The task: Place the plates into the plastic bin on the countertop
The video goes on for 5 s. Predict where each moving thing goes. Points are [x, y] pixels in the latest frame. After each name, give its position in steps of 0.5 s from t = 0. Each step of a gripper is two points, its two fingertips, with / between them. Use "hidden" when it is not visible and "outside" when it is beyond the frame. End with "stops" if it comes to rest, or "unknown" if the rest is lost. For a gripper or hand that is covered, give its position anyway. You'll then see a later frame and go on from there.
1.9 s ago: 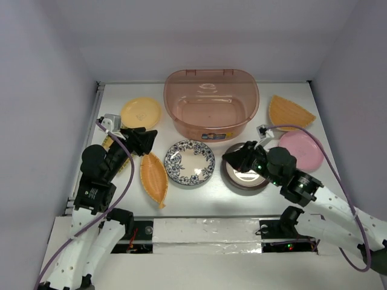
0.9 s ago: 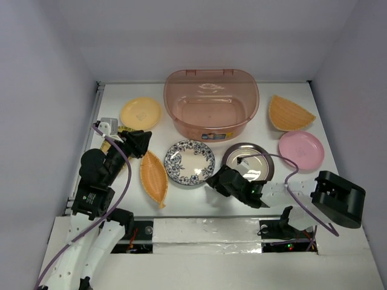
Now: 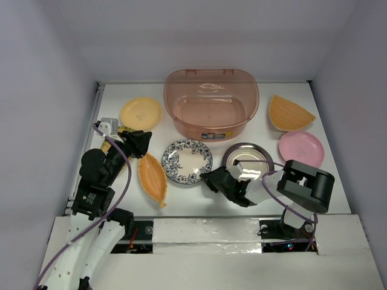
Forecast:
blue floral plate: [187, 161] [200, 167] [207, 129] [207, 92] [202, 101] [205, 108] [208, 111] stops
robot's left gripper: [145, 130]/[150, 131] [144, 130]/[149, 130] [143, 129]/[148, 130] [142, 129]/[148, 130] [144, 130]/[149, 131] [144, 130]/[149, 131] [143, 130]/[149, 131] [146, 130]/[151, 130] [183, 142]/[183, 142] [209, 166]/[215, 166] [218, 171]/[223, 170]
robot's right gripper: [203, 174]/[203, 175] [217, 175]/[217, 176] [228, 141]/[229, 141] [229, 92]/[230, 92] [219, 98]/[220, 98] [223, 108]/[223, 108] [224, 111]/[231, 113] [218, 98]/[231, 102] [245, 100]/[245, 100] [259, 143]/[262, 142] [256, 151]/[259, 150]

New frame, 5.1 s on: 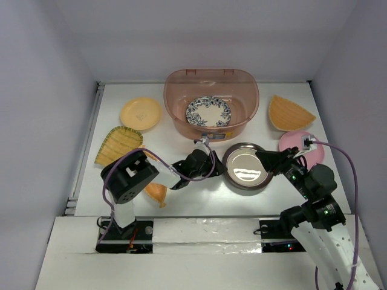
dark-rimmed cream plate: [247, 166] [249, 166] [241, 169] [238, 161] [217, 101] [211, 90] [212, 103] [212, 104] [210, 109] stops
robot's left gripper: [219, 170]/[225, 169] [227, 167]/[227, 167] [219, 166]/[219, 166] [213, 155]/[214, 155] [190, 95]/[190, 94] [192, 91]/[193, 91] [195, 102]/[195, 102] [193, 100]/[195, 99] [186, 110]/[190, 108] [183, 107]/[197, 103] [183, 67]/[185, 66]
robot's right gripper: [255, 151]/[259, 150] [253, 151]/[257, 151] [261, 149]/[264, 149] [277, 149]/[280, 149] [277, 150]/[280, 151] [272, 150]/[275, 151] [270, 149]/[273, 149] [269, 149]/[272, 150] [271, 148]/[274, 149] [264, 147]/[265, 148] [250, 144]/[250, 144]

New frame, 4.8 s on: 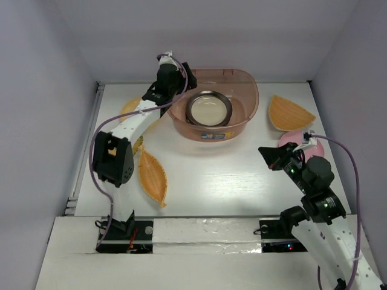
orange boat-shaped wicker dish: [152, 177] [152, 177] [152, 177] [164, 159] [193, 109] [207, 92] [207, 105] [209, 109] stops
robot's left gripper: [181, 84]/[195, 80] [160, 93]/[160, 93] [127, 132]/[133, 132] [128, 137]/[138, 136] [125, 137]/[137, 136] [125, 136]/[137, 136] [125, 136]/[137, 136] [125, 136]/[137, 136] [122, 137]/[122, 137] stops
robot's right gripper: [259, 146]/[259, 146] [210, 163]/[210, 163] [162, 178]/[171, 178] [169, 179]/[170, 179] [212, 106]/[213, 107] [217, 98]/[218, 98] [215, 103]/[217, 103] [219, 87]/[219, 87] [148, 148]/[148, 148] [137, 151]/[146, 153] [131, 149]/[138, 151]

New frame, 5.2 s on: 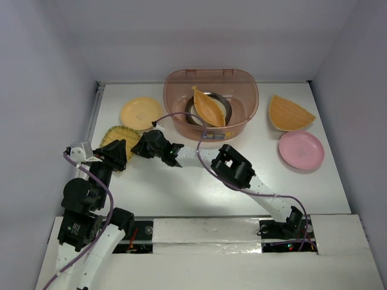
yellow-green woven tray: [118, 148] [131, 163] [171, 105] [205, 103] [204, 110] stops
robot's left gripper: [120, 138]/[124, 137] [119, 138]/[123, 137] [117, 138]/[121, 137] [117, 138]/[122, 137] [115, 139]/[120, 138] [112, 143]/[118, 143] [112, 147]/[118, 148] stops
robot's right gripper: [132, 149]/[135, 150] [147, 157]/[148, 158] [191, 103]/[192, 103] [219, 98]/[220, 98] [219, 89]/[226, 93] [266, 103]/[267, 104] [271, 125]/[285, 130] [273, 127]/[290, 130] [272, 126]/[287, 127] [276, 121]/[288, 122] [279, 121]/[283, 120]

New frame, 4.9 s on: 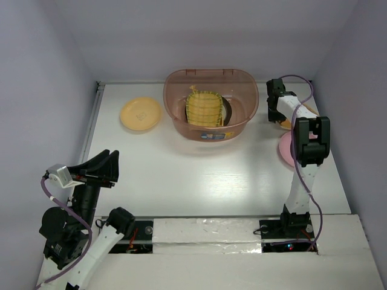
orange fan-shaped wicker dish: [296, 112] [299, 110] [281, 91] [257, 67] [224, 85] [208, 100] stops
yellow round plate: [141, 114] [141, 114] [141, 114] [141, 114] [141, 114] [141, 114] [141, 114] [141, 114] [141, 114] [145, 113] [160, 80]
robot's left gripper: [110, 147]/[117, 148] [110, 147]/[117, 148] [110, 147]/[117, 148] [111, 147]/[117, 147] [113, 144]/[120, 144] [116, 141]/[123, 141] [132, 132]/[137, 132] [137, 123]/[140, 121] [128, 134]/[133, 127] [130, 126]/[130, 126] [107, 90]/[107, 90]
robot's right gripper: [278, 121]/[283, 121] [285, 117]/[286, 117] [286, 106]/[287, 106] [260, 81]/[261, 81] [201, 104]/[202, 103] [197, 113]/[205, 105] [212, 99]/[212, 99] [236, 133]/[236, 133] [233, 147]/[236, 145] [229, 151]/[232, 149] [232, 150]/[234, 149]

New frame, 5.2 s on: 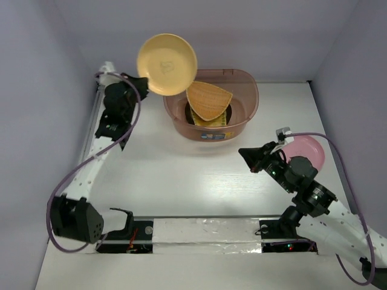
yellow round plate: [167, 65] [206, 86] [209, 98] [215, 101] stops
robot's left gripper: [144, 79]/[144, 79] [186, 90]/[186, 90] [184, 97]/[187, 96] [179, 95]/[184, 93] [236, 110]/[236, 110] [268, 143]/[277, 146] [273, 144]/[282, 147] [270, 153]/[275, 155] [267, 154]/[276, 157] [280, 150]/[292, 153] [276, 156]/[279, 156]
robot's right gripper: [240, 147]/[240, 147] [254, 146]/[254, 146] [259, 147]/[260, 147] [263, 147]/[264, 147] [300, 140]/[300, 140] [317, 140]/[318, 140] [305, 140]/[305, 140] [293, 139]/[293, 139] stops

